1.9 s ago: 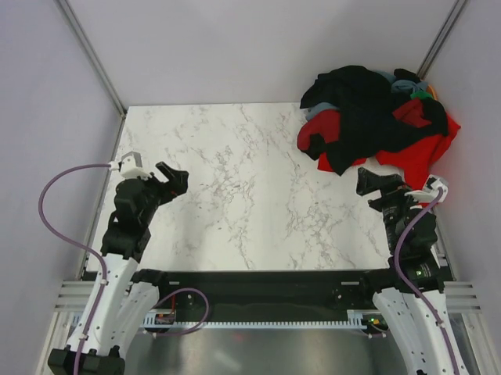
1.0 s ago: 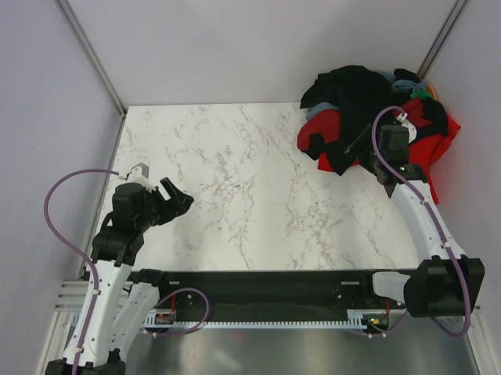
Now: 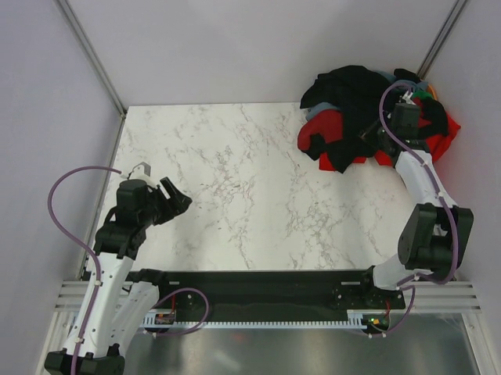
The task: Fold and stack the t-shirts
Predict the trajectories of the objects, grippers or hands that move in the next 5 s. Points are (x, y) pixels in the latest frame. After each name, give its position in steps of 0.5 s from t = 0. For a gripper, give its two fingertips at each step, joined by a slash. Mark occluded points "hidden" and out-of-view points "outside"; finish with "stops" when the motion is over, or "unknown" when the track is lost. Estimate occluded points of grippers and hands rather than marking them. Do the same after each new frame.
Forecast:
black t-shirt with blue logo: (356, 100) (355, 95) (297, 70) (273, 185) (271, 226) (271, 228) (271, 228) (271, 228) (271, 228) (268, 221) (270, 224)
robot's left gripper: (173, 207)/(190, 199) (172, 207)/(189, 199) (172, 207)/(188, 199) (172, 207)/(188, 199) (174, 209)/(189, 201) (188, 244)/(202, 236) (189, 224)/(201, 217) (189, 222)/(199, 217) (198, 213)/(198, 213) (191, 184)/(191, 184) (185, 199)/(185, 199)
robot's right gripper: (361, 134)/(361, 134) (369, 121)/(369, 121) (290, 32)/(290, 32) (338, 118)/(340, 120) (336, 188)/(351, 203) (329, 201)/(344, 214) (327, 203)/(343, 214) (327, 206)/(342, 217) (326, 211)/(342, 221) (330, 180)/(346, 191) (334, 177)/(347, 184)

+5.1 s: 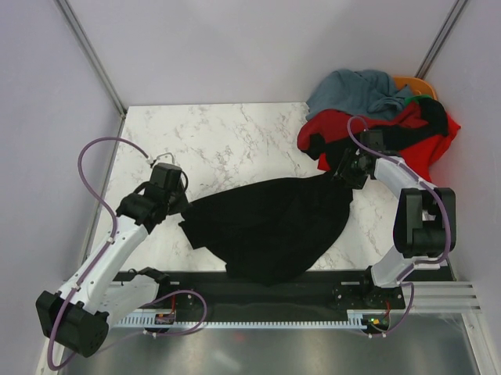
black t-shirt with blue logo: (270, 225) (270, 225) (270, 225) (270, 225) (270, 225) (262, 212) (251, 202) (254, 216) (262, 237) (251, 204) (240, 202)
robot's left gripper: (185, 201)/(185, 201) (184, 201)/(184, 201) (184, 200)/(184, 200) (184, 200)/(184, 200) (184, 200)/(184, 200) (176, 183)/(176, 183) (128, 147)/(128, 147) (27, 182)/(27, 182) (25, 168)/(25, 168) (129, 116)/(129, 116) (134, 145)/(156, 136)
robot's right gripper: (333, 179)/(345, 185) (335, 178)/(338, 180) (333, 176)/(345, 182) (333, 178)/(339, 182) (336, 180)/(336, 180) (341, 150)/(341, 150) (352, 113)/(352, 113) (458, 180)/(458, 180) (475, 146)/(475, 146) (337, 80)/(337, 80) (302, 112)/(323, 125)

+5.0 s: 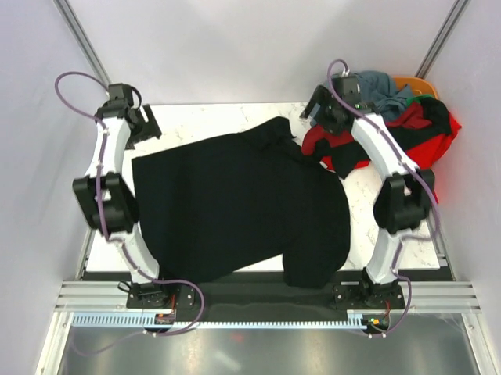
black t-shirt with blue logo: (240, 202) (240, 202) (235, 196) (226, 185) (223, 180) (223, 180) (223, 180) (223, 180) (222, 180) (222, 180) (219, 175)
robot's left gripper: (135, 147)/(157, 137) (160, 207)/(179, 195) (156, 202)/(171, 187) (138, 160)/(152, 147) (129, 166)/(147, 152) (123, 246)/(131, 224) (120, 250)/(124, 230) (122, 242)/(122, 238) (122, 233)/(122, 233) (123, 230)/(123, 230) (114, 211)/(114, 211)
robot's right gripper: (302, 116)/(323, 128) (272, 173)/(295, 178) (264, 164)/(285, 169) (270, 126)/(288, 134) (269, 118)/(291, 121) (271, 191)/(296, 191) (287, 230)/(311, 234) (282, 235)/(302, 241) (285, 247)/(295, 249) (280, 258)/(288, 259) (284, 233)/(284, 233)

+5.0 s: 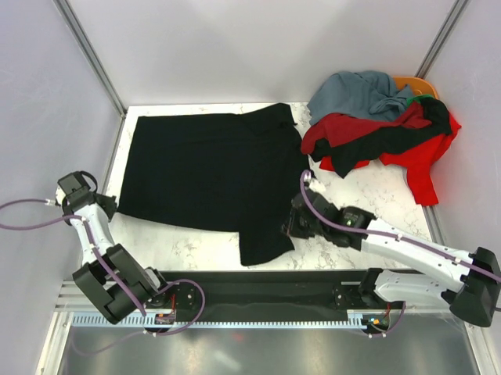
black t-shirt with blue logo: (218, 175) (218, 163) (218, 155) (218, 155) (218, 155) (218, 155) (217, 155) (213, 152) (214, 164) (225, 194) (209, 155)
robot's left gripper: (113, 209)/(113, 209) (119, 188)/(119, 188) (122, 186)/(131, 174) (125, 213)/(138, 195) (130, 221)/(140, 202) (127, 209)/(136, 190) (131, 192)/(131, 192) (137, 183)/(137, 183) (118, 204)/(118, 204) (129, 219)/(129, 219) (142, 217)/(142, 217)
robot's right gripper: (282, 228)/(282, 228) (287, 176)/(287, 176) (276, 137)/(299, 144) (295, 186)/(318, 193) (299, 186)/(318, 194) (299, 182)/(313, 188) (303, 188)/(306, 189) (298, 170)/(298, 170) (314, 183)/(314, 183) (317, 208)/(317, 208) (307, 209)/(307, 209)

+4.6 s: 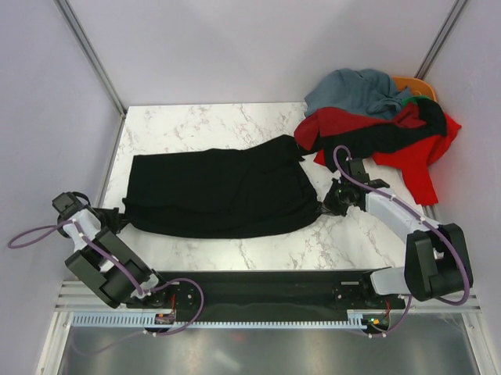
black t-shirt with blue logo: (224, 191) (204, 142) (204, 144) (220, 181) (213, 146) (211, 146) (218, 182) (220, 191) stops
robot's left gripper: (129, 220)/(129, 220) (139, 185)/(139, 185) (112, 172)/(112, 172) (126, 217)/(126, 217) (132, 159)/(132, 159) (99, 164)/(99, 164) (127, 225)/(127, 225) (121, 241)/(124, 219) (116, 193)/(130, 172) (145, 208)/(162, 192) (141, 200)/(159, 185)
robot's right gripper: (318, 211)/(318, 211) (291, 160)/(291, 160) (312, 155)/(312, 155) (316, 206)/(316, 206) (287, 129)/(287, 129) (314, 120)/(314, 120) (304, 227)/(304, 227) (307, 241)/(325, 251) (284, 172)/(306, 177) (267, 124)/(284, 127) (276, 133)/(286, 135)

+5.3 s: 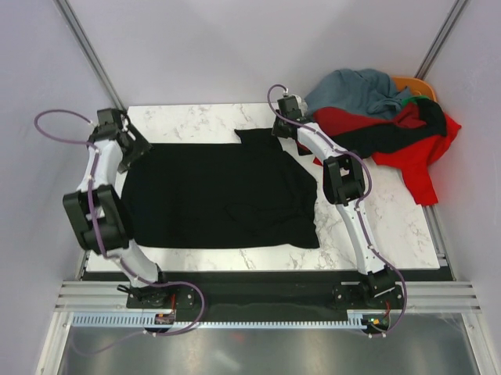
black t-shirt with blue logo: (220, 193) (220, 193) (220, 193) (220, 192) (221, 191) (220, 201) (219, 207) (219, 210) (218, 211) (212, 204) (196, 185)
robot's left gripper: (131, 166)/(148, 152) (137, 150)/(149, 139) (140, 145)/(148, 137) (148, 142)/(148, 142) (141, 139)/(141, 139) (135, 169)/(135, 169) (134, 184)/(134, 184) (125, 192)/(125, 192) (123, 197)/(138, 181) (162, 204)/(179, 196) (189, 221)/(205, 214)
robot's right gripper: (276, 134)/(276, 134) (273, 139)/(273, 139) (273, 139)/(273, 139) (274, 133)/(274, 133) (276, 124)/(276, 124) (290, 151)/(290, 151) (301, 190)/(301, 190) (307, 214)/(307, 214) (293, 210)/(314, 213) (270, 208)/(291, 214) (234, 141)/(250, 148)

